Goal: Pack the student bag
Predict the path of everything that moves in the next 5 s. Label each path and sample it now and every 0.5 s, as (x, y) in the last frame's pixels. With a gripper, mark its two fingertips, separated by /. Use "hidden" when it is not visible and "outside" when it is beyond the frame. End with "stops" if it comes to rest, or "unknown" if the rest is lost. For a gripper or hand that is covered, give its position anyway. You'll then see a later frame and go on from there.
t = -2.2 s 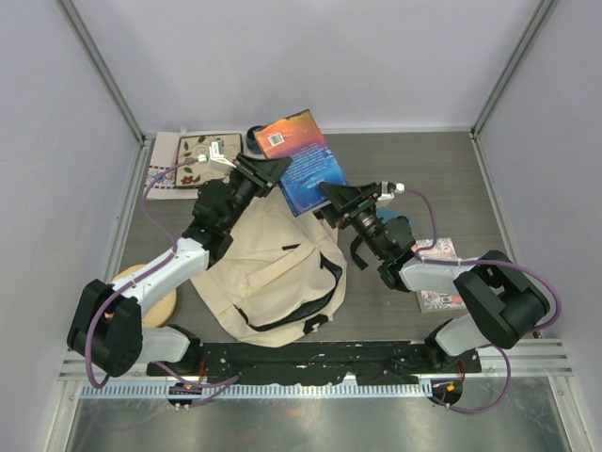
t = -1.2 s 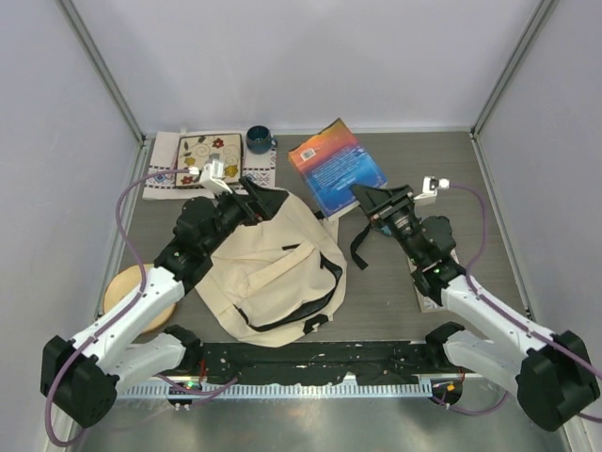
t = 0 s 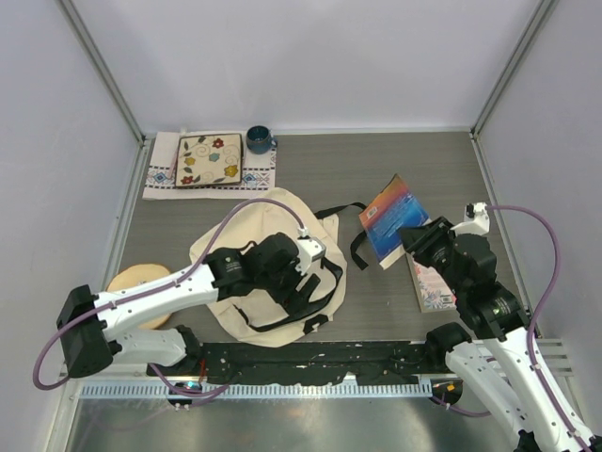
blue and orange book: (394, 221) (389, 224) (383, 232) (358, 241) (339, 244) (330, 245) (307, 241) hidden hidden hidden hidden
cream backpack: (270, 266) (272, 265) (284, 246) stops
robot's left gripper: (291, 287)/(307, 306) (300, 283)/(300, 283) (304, 223)/(305, 223) (297, 227)/(298, 227) (301, 227)/(301, 228) (300, 223)/(300, 224) (304, 226)/(304, 226) (307, 231)/(308, 231) (304, 233)/(304, 233) stops
robot's right gripper: (400, 229)/(407, 233) (396, 232)/(403, 236) (403, 236)/(412, 240) (368, 250)/(373, 255) (352, 243)/(354, 249) (347, 245)/(348, 251) (322, 239)/(324, 244) (293, 241)/(297, 245) (286, 237)/(298, 246) (297, 245)/(318, 254) (294, 252)/(315, 260)

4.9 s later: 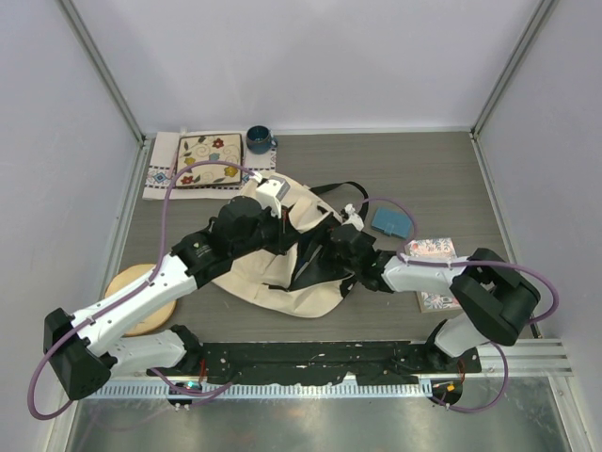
pink floral book: (436, 274) (436, 274) (436, 274) (436, 274) (436, 274) (436, 274) (421, 271) (414, 270) (412, 270) stops
robot's left gripper: (301, 235)/(301, 235) (300, 236)/(301, 236) (289, 240)/(290, 240) (283, 241)/(308, 247) (317, 223)/(346, 229) (373, 248)/(399, 257) (379, 274)/(404, 280) (388, 274)/(406, 275) (389, 273)/(397, 274) (396, 266)/(404, 267) (397, 266)/(405, 267)
robot's right gripper: (296, 251)/(318, 260) (278, 246)/(295, 254) (309, 251)/(330, 258) (385, 225)/(411, 243) (438, 235)/(458, 262) (451, 250)/(470, 278) (429, 253)/(446, 278) (418, 256)/(434, 279) stops

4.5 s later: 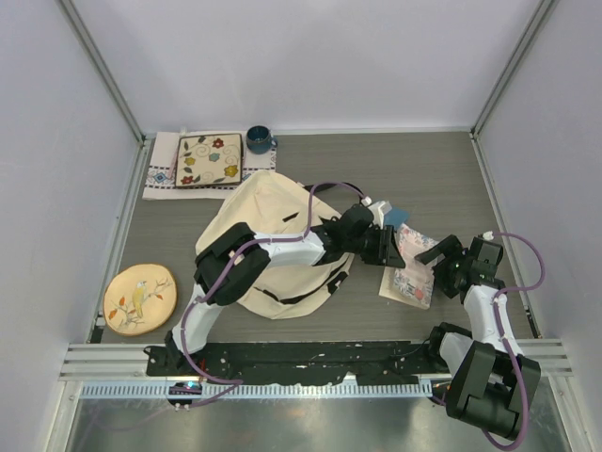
pink floral book: (410, 266) (410, 267) (407, 265) (401, 257) (391, 227) (382, 211) (382, 209) (387, 207) (386, 205) (379, 207) (364, 214)
robot's left gripper: (397, 266)/(406, 266) (396, 267)/(405, 267) (396, 269)/(397, 269) (393, 255)/(394, 256) (370, 219)/(370, 219) (369, 214)/(370, 214) (366, 214)/(366, 214) (369, 211)/(370, 211) (353, 211)/(369, 213) (338, 199)/(361, 203) (340, 189)/(358, 194)
robot's right gripper: (416, 257)/(432, 279) (416, 257)/(432, 279) (416, 257)/(432, 279) (418, 237)/(433, 260) (410, 209)/(418, 228) (400, 199)/(405, 214) (395, 199)/(402, 213) (387, 194)/(392, 205) (389, 195)/(390, 198) (379, 195)/(379, 197) (363, 202)/(362, 203)

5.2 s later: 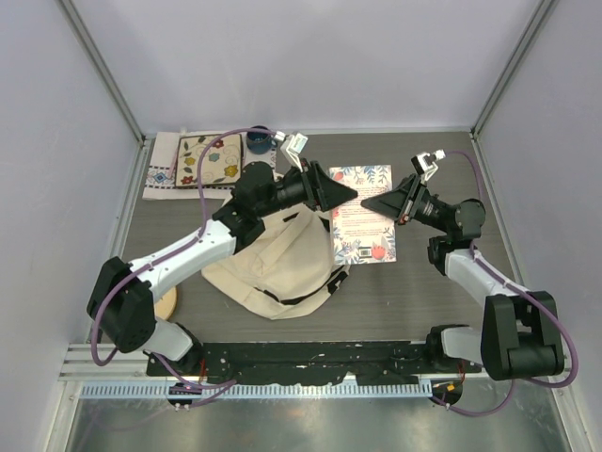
pink floral book: (363, 215) (341, 219) (292, 205) (280, 209) (282, 208) (287, 200) (290, 195) (289, 195) (295, 196) (319, 199) (360, 203)
robot's left gripper: (347, 188)/(356, 191) (339, 194)/(343, 195) (270, 186)/(276, 185) (257, 198)/(263, 195) (261, 193)/(265, 189) (270, 189)/(273, 186) (267, 187)/(270, 184) (267, 188)/(270, 184) (268, 198)/(277, 185) (255, 212)/(275, 201) (246, 219)/(274, 215)
robot's right gripper: (362, 203)/(360, 204) (360, 194)/(361, 201) (358, 214)/(370, 223) (330, 227)/(341, 236) (313, 230)/(320, 242) (303, 223)/(306, 232) (305, 216)/(306, 221) (305, 211)/(307, 216) (306, 211)/(307, 213) (330, 212)/(334, 214) (360, 217)/(366, 219)

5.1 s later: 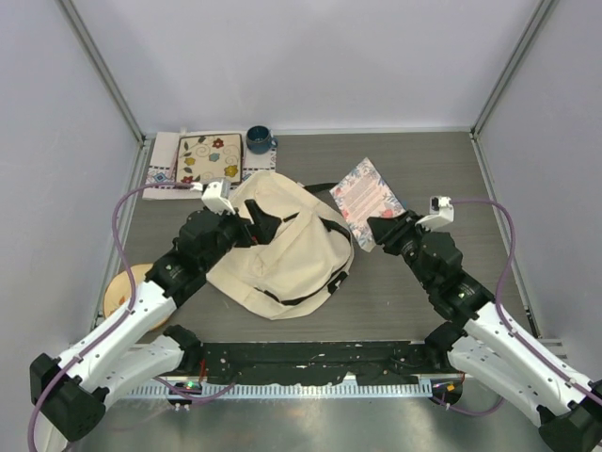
pink floral book: (369, 203) (392, 207) (398, 210) (400, 212) (401, 214) (400, 217) (385, 230) (351, 250) (332, 244) (319, 242) (299, 239)
robot's left gripper: (251, 220)/(280, 219) (297, 241)/(323, 259) (326, 265)/(344, 283) (322, 267)/(334, 277) (329, 271)/(329, 271) (314, 253)/(315, 253) (295, 233)/(295, 233) (294, 230)/(294, 230) (300, 227)/(300, 227) stops
robot's right gripper: (370, 218)/(377, 221) (393, 224)/(400, 227) (396, 225)/(404, 228) (399, 227)/(407, 230) (400, 227)/(407, 231) (398, 229)/(405, 233) (387, 237)/(394, 239) (360, 260)/(366, 262) (333, 249)/(336, 253) (326, 247)/(329, 252) (307, 245)/(311, 249)

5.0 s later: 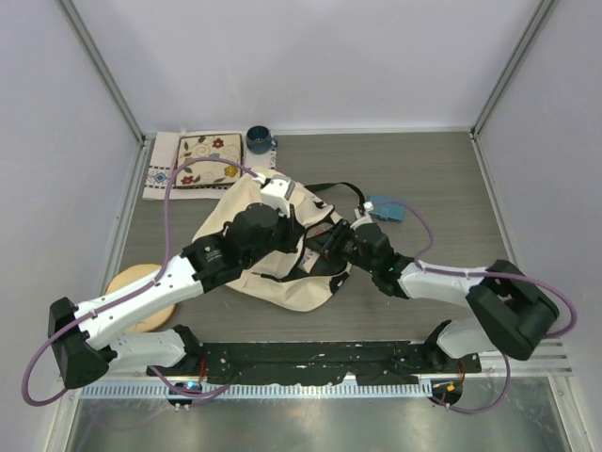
robot's left gripper: (304, 228)/(305, 228) (306, 231)/(307, 231) (308, 232)/(308, 232) (308, 233)/(309, 233) (309, 233)/(309, 233) (309, 234)/(310, 234) (311, 235)/(311, 235) (313, 237)/(313, 237) (314, 238)/(314, 238) (315, 242)/(315, 243) (315, 244)/(316, 244)
robot's right gripper: (304, 243)/(308, 247) (288, 237)/(303, 248) (299, 247)/(319, 256) (296, 254)/(312, 261) (277, 239)/(287, 243) (294, 243)/(310, 249) (281, 243)/(295, 248) (285, 245)/(295, 248) (308, 248)/(325, 252) (340, 252)/(354, 257) (340, 267)/(348, 269)

